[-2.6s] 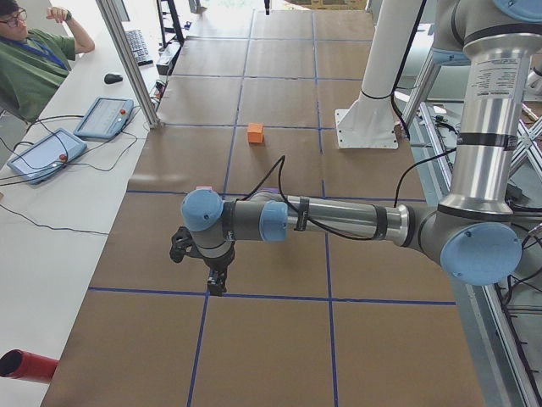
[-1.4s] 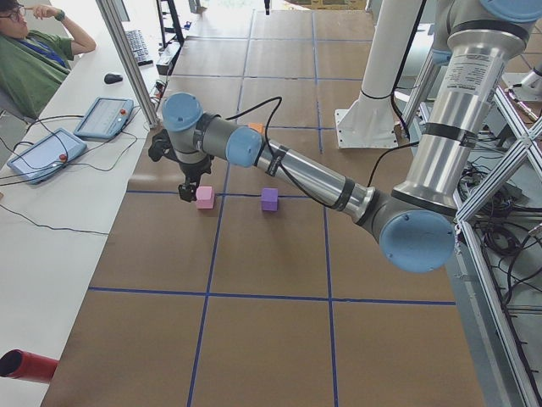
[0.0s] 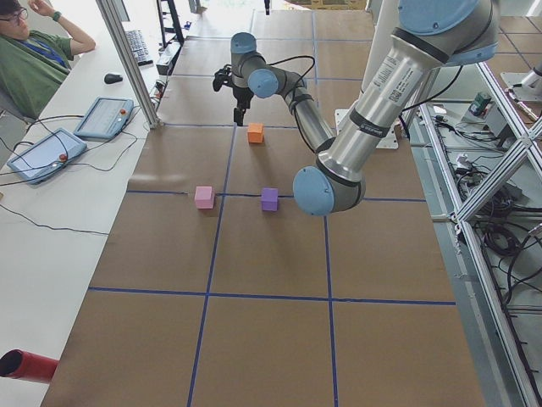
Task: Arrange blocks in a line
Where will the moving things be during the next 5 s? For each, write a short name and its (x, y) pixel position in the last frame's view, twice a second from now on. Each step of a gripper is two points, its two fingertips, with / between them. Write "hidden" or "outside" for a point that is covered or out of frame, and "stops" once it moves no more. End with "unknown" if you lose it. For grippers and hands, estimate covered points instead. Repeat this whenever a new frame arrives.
orange block: (255, 133) (255, 133) (255, 133) (255, 133) (255, 133) (255, 133) (254, 132) (253, 128) (250, 133) (246, 152) (241, 170)
robot's left gripper: (240, 126)/(247, 110) (252, 126)/(255, 112) (256, 132)/(258, 120) (257, 134)/(259, 121) (256, 134)/(258, 121) (255, 138)/(256, 124) (254, 140)/(256, 127) (254, 136)/(255, 127) (248, 127)/(249, 120) (243, 147)/(243, 138) (237, 172)/(238, 163)

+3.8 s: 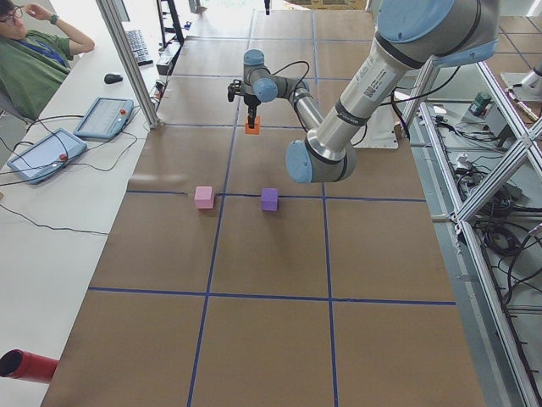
orange block: (252, 125) (248, 144) (243, 162) (239, 181) (239, 189) (239, 193) (238, 196) stops
robot's left gripper: (251, 128)/(252, 121) (245, 138)/(245, 130) (238, 162)/(239, 153) (238, 184)/(239, 175) (238, 194)/(239, 185) (236, 200)/(237, 190) (236, 201)/(238, 187) (235, 200)/(238, 182) (230, 182)/(233, 163) (216, 190)/(221, 168) (201, 255)/(212, 230)

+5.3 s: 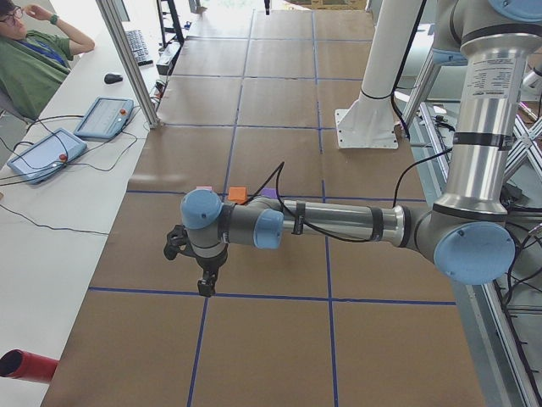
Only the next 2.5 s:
robot's left gripper: (211, 291)/(222, 262) (226, 306)/(235, 276) (223, 302)/(232, 272) stops

